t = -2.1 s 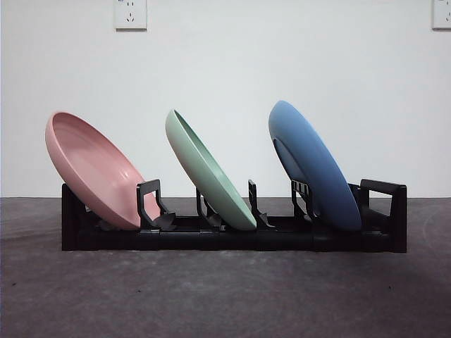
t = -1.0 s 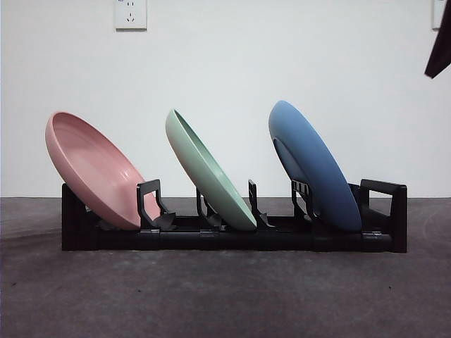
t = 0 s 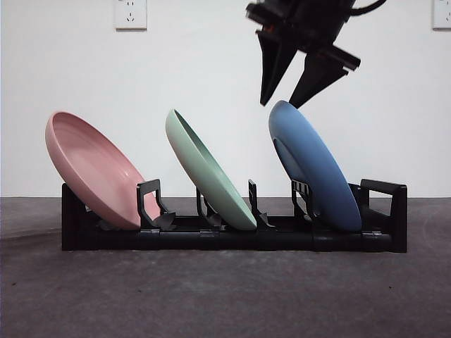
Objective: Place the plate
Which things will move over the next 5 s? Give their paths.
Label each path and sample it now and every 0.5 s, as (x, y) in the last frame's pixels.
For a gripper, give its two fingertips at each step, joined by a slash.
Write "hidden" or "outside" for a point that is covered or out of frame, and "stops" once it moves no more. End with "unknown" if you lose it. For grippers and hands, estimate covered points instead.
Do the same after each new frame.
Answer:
blue plate: (314, 166) (308, 126) (318, 40) (330, 38) (271, 152) (220, 258) (223, 283) stops
left gripper: outside outside outside outside outside outside outside (8, 67)/(33, 55) (31, 108)/(73, 102) (46, 123)/(72, 121) (51, 125)/(70, 126)
right gripper: (263, 105)/(288, 113) (267, 76)/(275, 74) (266, 8)/(273, 6) outside (253, 132)/(260, 121) (185, 278)/(195, 261) (203, 197)/(224, 190) (233, 6)/(265, 24) outside outside outside

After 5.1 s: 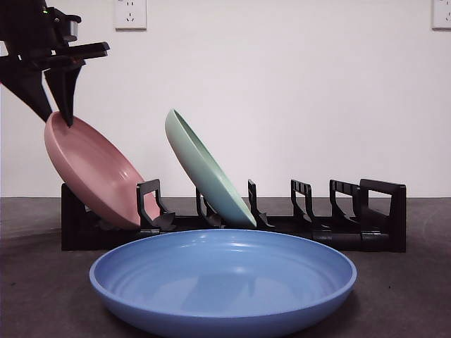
pink plate: (103, 170) (75, 126) (45, 77) (36, 53) (68, 131) (151, 223) (217, 260) (223, 270) stops
left gripper: (52, 125)/(70, 127) (25, 87)/(35, 89) (0, 42)/(2, 41) outside outside outside (84, 243)/(114, 231) (44, 159)/(71, 141) (0, 42)/(7, 25) outside outside
right gripper: outside outside outside outside outside outside outside outside outside (149, 85)/(180, 101) (154, 116)/(181, 123)

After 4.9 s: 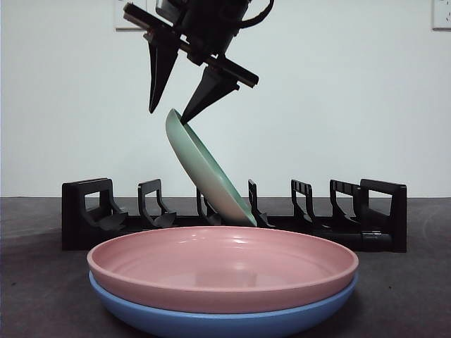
green plate: (210, 170) (210, 172) (207, 105) (230, 63) (239, 114) (232, 214) (226, 254) stops
right gripper: (151, 113)/(183, 124) (162, 125)/(177, 122) (165, 49)/(176, 45) (190, 12)/(199, 6) (217, 91)/(224, 81) (238, 225)/(241, 209) (199, 171)/(223, 160) (281, 82)/(318, 80) (361, 62)/(372, 63) (364, 58)/(368, 59) (364, 58)/(368, 59)

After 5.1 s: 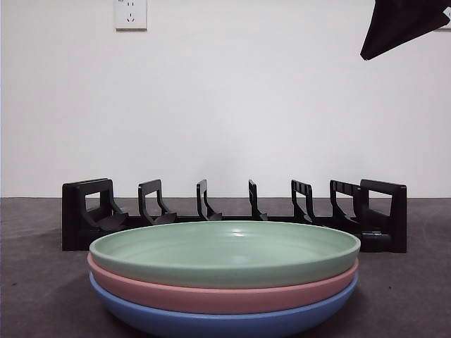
right gripper: (364, 58)/(368, 59) (363, 58)/(367, 58) (375, 47)/(379, 48) outside outside outside outside outside outside outside outside

